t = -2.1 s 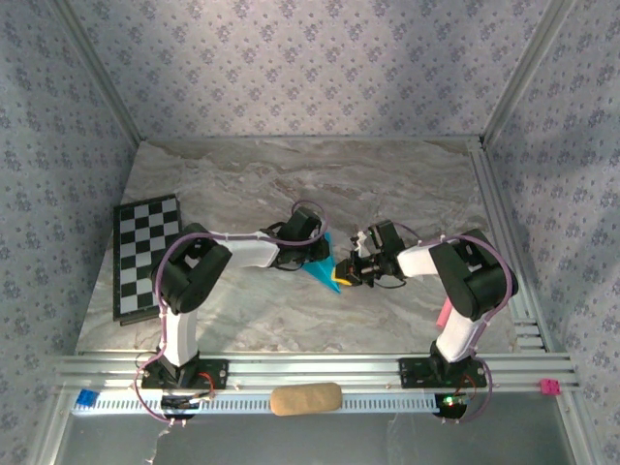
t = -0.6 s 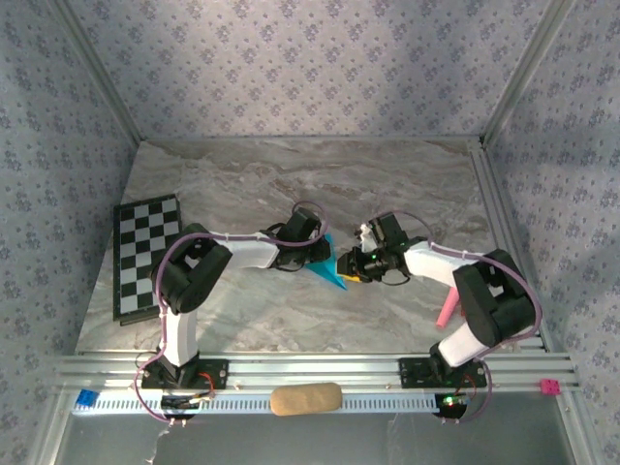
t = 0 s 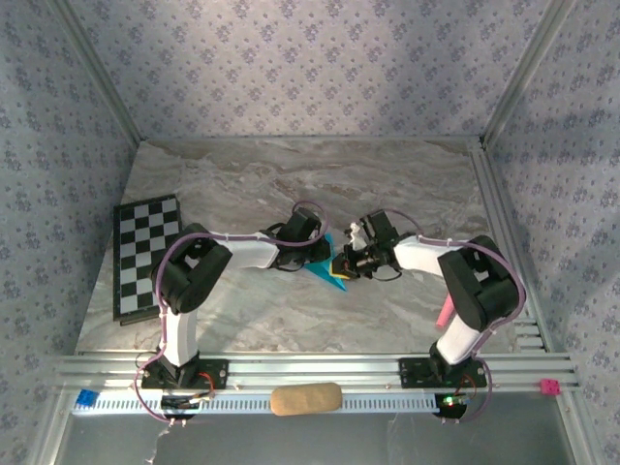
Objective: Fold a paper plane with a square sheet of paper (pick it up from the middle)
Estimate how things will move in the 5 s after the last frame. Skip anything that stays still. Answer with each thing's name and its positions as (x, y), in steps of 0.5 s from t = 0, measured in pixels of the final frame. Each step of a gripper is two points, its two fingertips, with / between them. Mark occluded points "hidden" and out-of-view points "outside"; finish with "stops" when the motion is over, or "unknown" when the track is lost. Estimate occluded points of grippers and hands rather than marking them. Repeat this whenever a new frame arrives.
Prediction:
folded blue paper: (322, 260) (322, 262) (324, 265) (326, 268) stops
robot's left gripper: (324, 253)/(328, 252) (324, 253)/(328, 253) (325, 254)/(328, 253) (325, 253)/(331, 252) (340, 255)/(344, 255) (337, 269)/(339, 269) stops
robot's right gripper: (330, 273)/(331, 273) (333, 281)/(333, 281) (337, 288)/(337, 289) (340, 291)/(340, 291) (341, 291)/(341, 291) (341, 291)/(341, 291) (346, 298)/(346, 298) (354, 304)/(354, 304) (345, 284)/(346, 284) (339, 281)/(339, 281) (339, 285)/(339, 285)

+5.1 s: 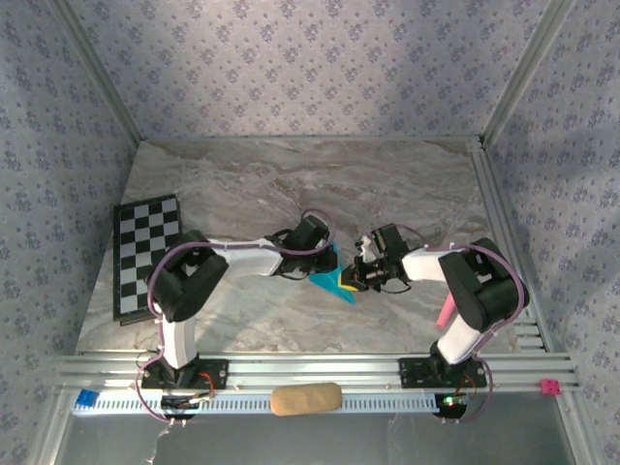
robot's left gripper: (332, 264)/(335, 264) (327, 271)/(329, 271) (322, 263)/(324, 262) (311, 250)/(313, 250) (325, 253)/(327, 253) (314, 247)/(316, 246) (301, 239)/(304, 238) (332, 261)/(334, 260) stops

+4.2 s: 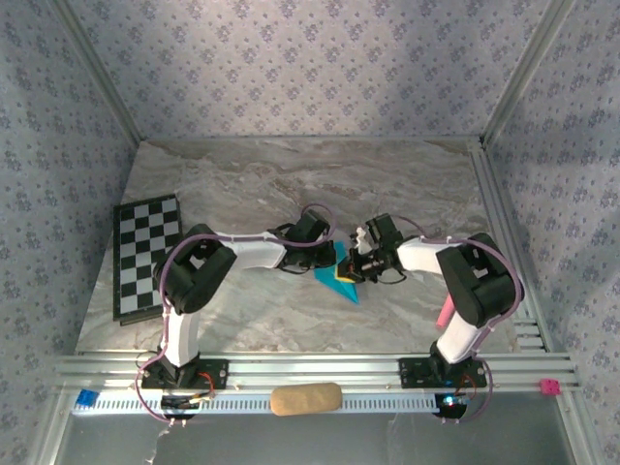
folded blue paper: (332, 268) (333, 269) (333, 270) (334, 270) (332, 268) (331, 267) (331, 267) (332, 267) (334, 264) (352, 238) (357, 224)
robot's left gripper: (330, 260)/(332, 260) (331, 261)/(332, 261) (330, 261)/(332, 261) (330, 261)/(332, 261) (326, 259)/(328, 258) (326, 259)/(327, 258) (326, 259)/(327, 258) (326, 259)/(327, 258) (323, 258)/(329, 256) (285, 237)/(299, 231) (250, 243)/(265, 235)
robot's right gripper: (336, 277)/(336, 277) (341, 284)/(341, 284) (352, 298)/(352, 298) (359, 308)/(359, 308) (358, 300)/(364, 304) (357, 298)/(363, 303) (354, 294)/(360, 299) (350, 282)/(356, 287) (352, 285)/(352, 286) (359, 254)/(359, 254) (387, 238)/(387, 237)

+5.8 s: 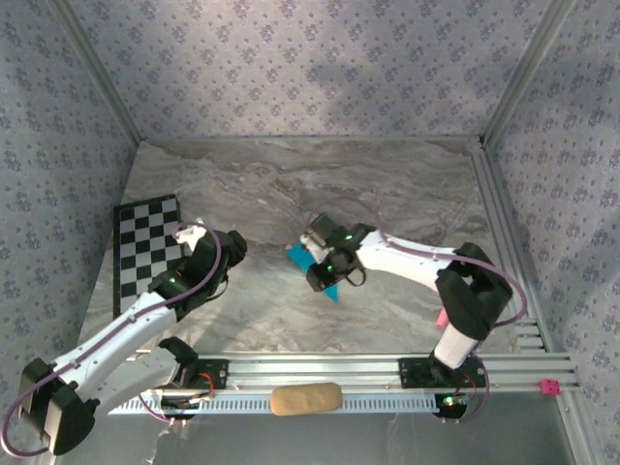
folded blue paper: (314, 266) (314, 264) (318, 264) (321, 265) (323, 268) stops
robot's left gripper: (222, 249)/(236, 238) (251, 258)/(262, 251) (295, 249)/(298, 247) (309, 254)/(310, 254) (311, 254)/(312, 254) (313, 256)/(314, 256) stops
robot's right gripper: (315, 283)/(326, 277) (322, 279)/(322, 279) (320, 280)/(320, 280) (316, 281)/(316, 281) (335, 261)/(342, 264) (343, 268)/(349, 272) (342, 272)/(347, 276) (341, 271)/(346, 275) (336, 266)/(342, 270) (334, 258)/(339, 262) (337, 260)/(343, 264)

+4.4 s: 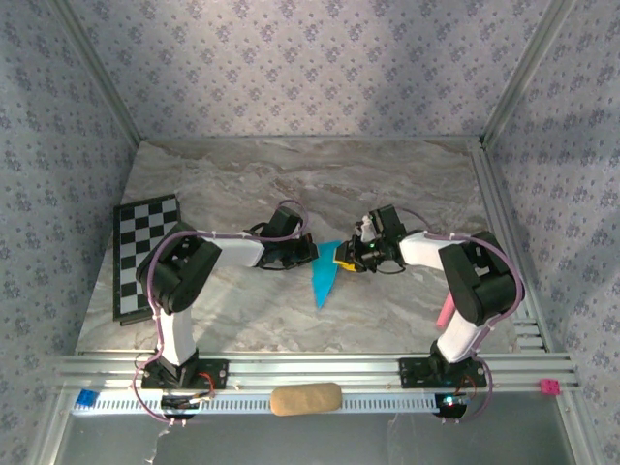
folded blue paper: (325, 268) (327, 268) (329, 268) (330, 268) (332, 266) (339, 256) (341, 255) stops
robot's left gripper: (316, 257)/(317, 256) (317, 257)/(317, 256) (317, 257)/(317, 256) (318, 257)/(319, 256) (314, 255)/(322, 252) (329, 267)/(339, 271) (332, 273)/(343, 281) (330, 277)/(335, 281) (331, 277)/(335, 279) stops
robot's right gripper: (334, 260)/(339, 263) (336, 260)/(342, 265) (337, 256)/(341, 259) (336, 260)/(340, 262) (340, 261)/(340, 261) (351, 252)/(352, 252) (352, 252)/(352, 252) (352, 252)/(352, 252) (352, 252)/(352, 252) (352, 252)/(352, 252) (360, 250)/(366, 259)

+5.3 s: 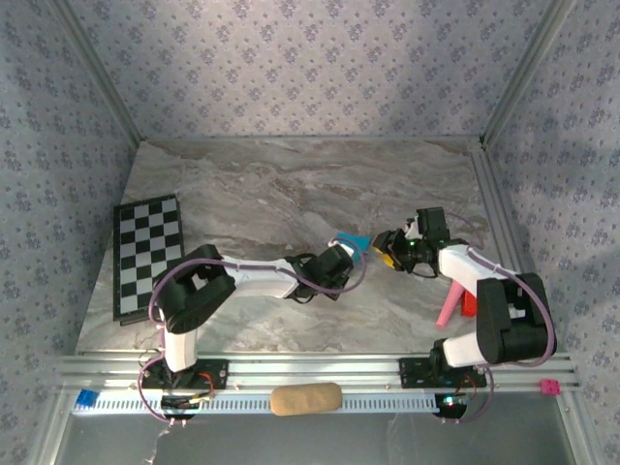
robot's right gripper: (372, 247)/(381, 257) (369, 249)/(378, 258) (356, 259)/(356, 260) (352, 259)/(352, 259) (359, 251)/(359, 251) (354, 253)/(354, 254) (349, 256)/(349, 256) (349, 256)/(350, 256) (348, 256)/(348, 257) (348, 254)/(349, 255) (354, 253)/(355, 254)

